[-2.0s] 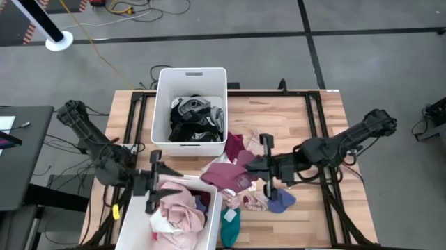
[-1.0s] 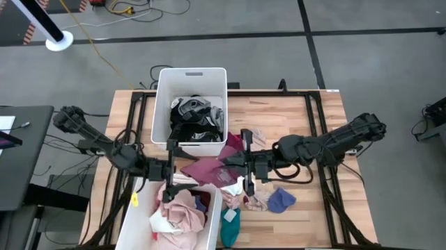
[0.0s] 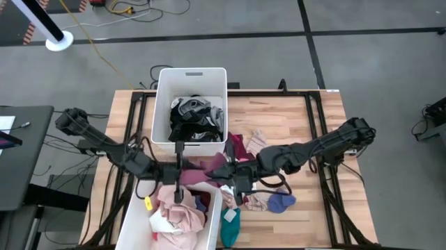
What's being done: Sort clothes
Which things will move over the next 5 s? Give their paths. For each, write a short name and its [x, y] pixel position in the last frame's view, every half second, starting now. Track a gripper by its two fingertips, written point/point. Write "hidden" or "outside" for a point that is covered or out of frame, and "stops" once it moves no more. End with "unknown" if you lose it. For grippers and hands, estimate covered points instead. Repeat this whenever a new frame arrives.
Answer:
mauve garment: [202, 172] [183, 187] [163, 209] [166, 217] [176, 218] [181, 217] stops
robot's left gripper: [209, 172]/[209, 173] [189, 186]/[189, 186] [167, 211]/[167, 211] [172, 218]/[171, 219] [178, 220]/[178, 220] [180, 217]/[180, 218] [184, 207]/[180, 214] [184, 206]/[179, 217] [186, 206]/[181, 216] [185, 207]/[179, 218] [179, 202]/[173, 213]
robot's right gripper: [204, 178]/[204, 178] [209, 185]/[208, 172] [228, 183]/[228, 168] [241, 182]/[241, 168] [247, 186]/[247, 172] [251, 186]/[251, 173] [253, 189]/[253, 177] [253, 193]/[253, 181] [253, 193]/[254, 182] [254, 191]/[254, 179] [253, 189]/[253, 178]

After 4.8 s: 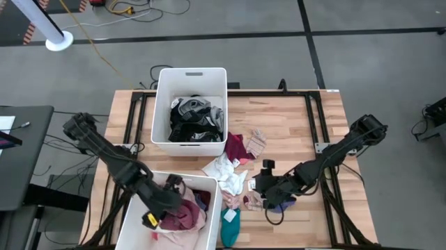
robot's left gripper: [180, 205]/[174, 216] [183, 199]/[177, 210] [182, 211]/[182, 212] [182, 215]/[182, 215] [183, 212]/[179, 218] [179, 209]/[173, 217] [178, 192]/[174, 201] [176, 191]/[173, 199] [173, 197]/[171, 205] stops
robot's right gripper: [253, 189]/[253, 178] [252, 187]/[253, 176] [252, 187]/[252, 176] [252, 187]/[252, 176] [250, 188]/[250, 177] [242, 195]/[242, 184] [229, 196]/[229, 185] [229, 190]/[229, 189] [234, 187]/[234, 187] [244, 190]/[244, 190] [236, 192]/[236, 192]

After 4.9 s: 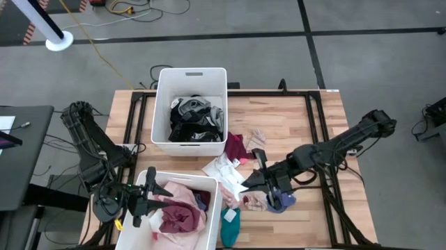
white sock: [233, 183] [208, 193] [194, 200] [189, 207] [191, 212] [195, 215] [198, 219] stops
robot's left gripper: [173, 197]/[171, 205] [173, 195]/[171, 203] [170, 188]/[168, 196] [168, 185]/[165, 193] [168, 185]/[166, 193] [168, 185]/[166, 193] [168, 185]/[166, 193] [168, 185]/[166, 193] [170, 181]/[168, 190] stops
robot's right gripper: [240, 191]/[240, 191] [213, 199]/[213, 199] [194, 209]/[194, 209] [195, 210]/[195, 210] [202, 212]/[201, 211] [205, 213]/[200, 209] [209, 214]/[199, 204] [233, 215]/[223, 205] [253, 220]/[246, 208] [256, 215]/[252, 204] [262, 211]/[261, 200]

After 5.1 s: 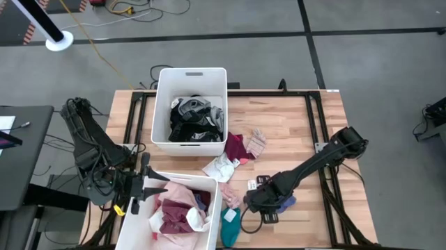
pink striped sock: [256, 200] [255, 199] [254, 199] [252, 197] [247, 191] [242, 185] [240, 181] [239, 178] [239, 176] [238, 169] [230, 141]
robot's left gripper: [170, 181]/[168, 190] [171, 180]/[169, 189] [171, 179]/[170, 188] [175, 175]/[174, 184] [191, 176]/[189, 185] [217, 173]/[214, 185] [234, 172]/[230, 188] [242, 170]/[238, 184] [242, 173]/[241, 176] [241, 169]/[241, 169] [225, 140]/[225, 140]
robot's right gripper: [263, 210]/[261, 199] [259, 204]/[258, 196] [259, 200]/[259, 199] [257, 199]/[257, 199] [255, 187]/[255, 186] [252, 183]/[252, 183] [249, 178]/[249, 178] [248, 178]/[248, 178] [247, 178]/[247, 178] [248, 180]/[247, 176] [252, 179]/[252, 173]

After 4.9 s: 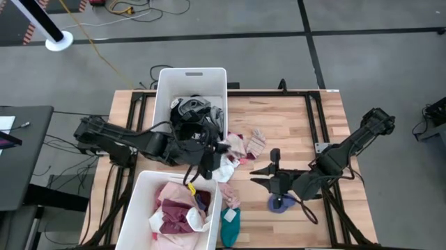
pink striped sock: [234, 147] [212, 117] [194, 130] [180, 169] [179, 186] [180, 194] stops
robot's left gripper: [231, 147]/[231, 147] [204, 112]/[204, 112] [194, 123]/[194, 123] [175, 169]/[175, 169] [175, 190]/[175, 190] [177, 188]/[176, 190] [181, 184]/[176, 194] [187, 187]/[183, 196] [187, 197]/[183, 206] [189, 207]/[185, 216] [187, 214]/[182, 223]
robot's right gripper: [251, 179]/[250, 173] [255, 181]/[255, 171] [262, 187]/[262, 176] [263, 187]/[263, 176] [263, 181]/[264, 171] [262, 177]/[263, 167] [262, 168]/[264, 158] [260, 158]/[263, 150] [256, 154]/[260, 147] [257, 149]/[261, 142] [256, 150]/[260, 143]

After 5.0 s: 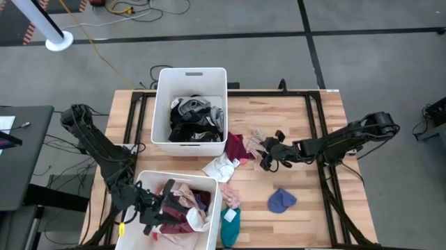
pink striped sock: [256, 143] [255, 142] [252, 143] [250, 152] [241, 160] [242, 177] [228, 188] [211, 189] [201, 186] [202, 188] [203, 190]
robot's left gripper: [187, 214]/[182, 223] [187, 214]/[182, 223] [187, 214]/[182, 223] [191, 208]/[186, 218] [194, 203]/[190, 212] [198, 195]/[195, 205] [201, 186]/[200, 196] [201, 189]/[199, 201] [205, 174]/[206, 187] [205, 182]/[205, 182] [195, 192]/[195, 192]
robot's right gripper: [256, 150]/[260, 143] [255, 152]/[258, 145] [254, 152]/[254, 151] [253, 154]/[253, 154] [249, 161]/[249, 161] [249, 177]/[249, 177] [237, 187]/[237, 187] [218, 187]/[218, 187] [210, 186]/[210, 186] [212, 191]/[212, 190] [219, 204]/[217, 196]

